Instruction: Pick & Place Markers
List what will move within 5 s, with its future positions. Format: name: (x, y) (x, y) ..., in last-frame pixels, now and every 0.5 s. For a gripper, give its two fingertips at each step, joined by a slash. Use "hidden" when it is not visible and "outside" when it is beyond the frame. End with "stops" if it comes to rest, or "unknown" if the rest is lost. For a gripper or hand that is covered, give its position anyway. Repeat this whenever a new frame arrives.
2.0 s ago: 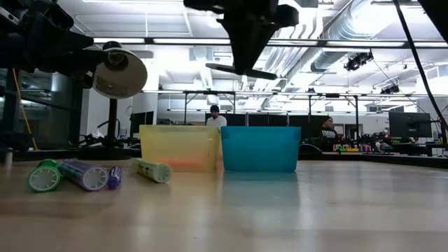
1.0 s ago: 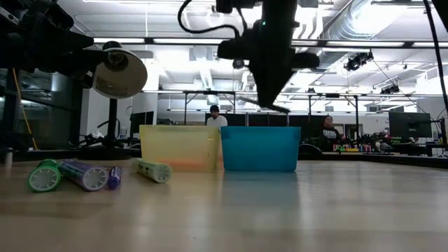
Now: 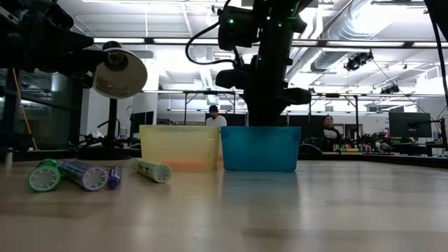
yellow highlighter: (152, 170) (152, 170) (152, 170) (152, 170) (152, 170) (154, 170) (164, 169) (167, 169) (171, 169) (178, 137) (208, 76)
right gripper: (257, 138)/(264, 137) (244, 123)/(252, 123) (208, 118)/(221, 124) (172, 113)/(189, 124) (157, 139)/(180, 144) (146, 163)/(173, 163) (150, 176)/(177, 172) (166, 177)/(181, 174) (177, 179)/(186, 175) (188, 144)/(197, 141) (221, 82)/(227, 80)

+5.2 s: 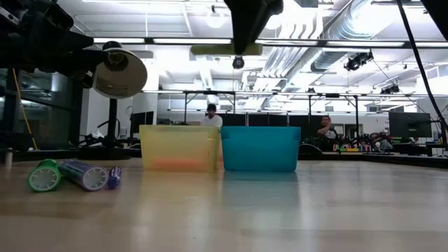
yellow highlighter: (226, 50) (230, 64) (223, 79) (223, 100) (223, 122) (224, 129) hidden hidden hidden hidden hidden
right gripper: (239, 55)/(243, 54) (241, 69)/(244, 68) (232, 84)/(235, 83) (233, 104)/(236, 103) (234, 127)/(236, 125) (235, 135)/(237, 133) (234, 140)/(237, 139) (234, 144)/(238, 142) (234, 141)/(242, 139) (239, 120)/(247, 120) (230, 105)/(238, 107)

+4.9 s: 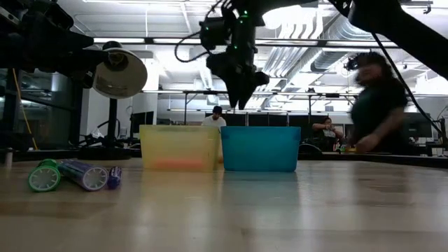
thin purple pen: (115, 178) (115, 178) (115, 178) (115, 178) (115, 178) (117, 178) (127, 177) (137, 176) (141, 175) stops
right gripper: (233, 109)/(242, 110) (216, 90)/(226, 93) (170, 67)/(186, 78) (154, 111)/(178, 119) (127, 148)/(160, 150) (118, 158)/(161, 158) (124, 168)/(160, 164) (131, 177)/(160, 170) (135, 181)/(156, 174) (138, 181)/(150, 176) (141, 181)/(151, 176)

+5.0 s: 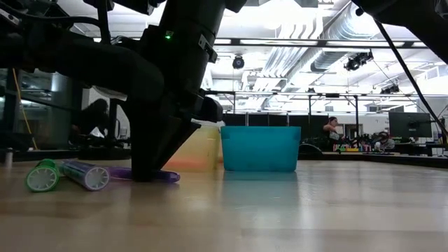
thin purple pen: (143, 175) (150, 175) (185, 138) (226, 89) (198, 96) (184, 117) (183, 134) (183, 141) (183, 154) hidden hidden
right gripper: (141, 181)/(151, 176) (150, 183)/(160, 176) (183, 143)/(190, 139) (227, 94)/(230, 92) (198, 100)/(201, 97) (185, 120)/(188, 117) (184, 137)/(187, 135) (184, 144)/(187, 142) (186, 145)/(190, 142) (194, 140)/(197, 136) (173, 113)/(178, 109)

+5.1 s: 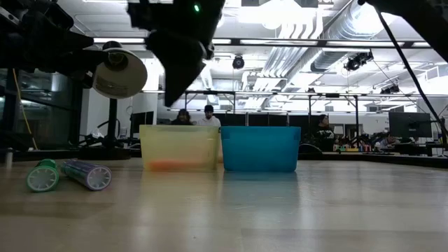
orange highlighter: hidden hidden hidden (107, 170) (108, 170) (104, 170) (97, 170) (97, 170) (96, 169) hidden hidden
green marker: (43, 176) (43, 176) (43, 176) (43, 176) (43, 176) (43, 176) (43, 176) (20, 177) (18, 177) (30, 176) (42, 176)
thick purple marker: (86, 174) (86, 174) (87, 174) (87, 175) (87, 175) (88, 175) (89, 175) (70, 176) (69, 176) (81, 175) (93, 174)
yellow plastic bin: (180, 148) (180, 148) (180, 148) (180, 148) (180, 148) (180, 148) (180, 148) (183, 148) (183, 148) (186, 148) (189, 148)
right gripper: (167, 107)/(173, 103) (119, 95)/(150, 97) (93, 143)/(132, 136) (90, 162)/(131, 152) (97, 174)/(127, 165) (101, 175)/(117, 169) (101, 174)/(114, 170) (103, 172)/(111, 168) (104, 167)/(111, 165) (110, 168)/(119, 165) (116, 170)/(127, 166)

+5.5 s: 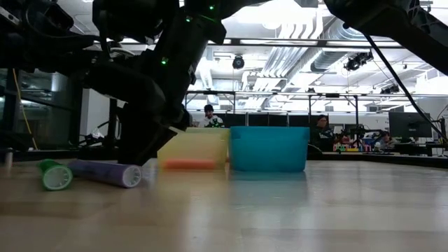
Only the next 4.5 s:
orange highlighter: hidden hidden hidden (115, 160) (129, 145) (166, 126) (192, 115) (198, 123) (190, 127) (186, 131)
thick purple marker: (106, 173) (106, 173) (106, 173) (106, 173) (108, 173) (115, 172) (118, 172) (113, 172) (109, 173) (113, 172)
right gripper: (122, 171)/(134, 167) (126, 170)/(136, 167) (130, 170)/(138, 166) (133, 165)/(139, 161) (147, 149)/(152, 146) (181, 129)/(185, 126) (205, 118)/(208, 115) (211, 124)/(213, 121) (202, 127)/(204, 125) (197, 132)/(199, 129)

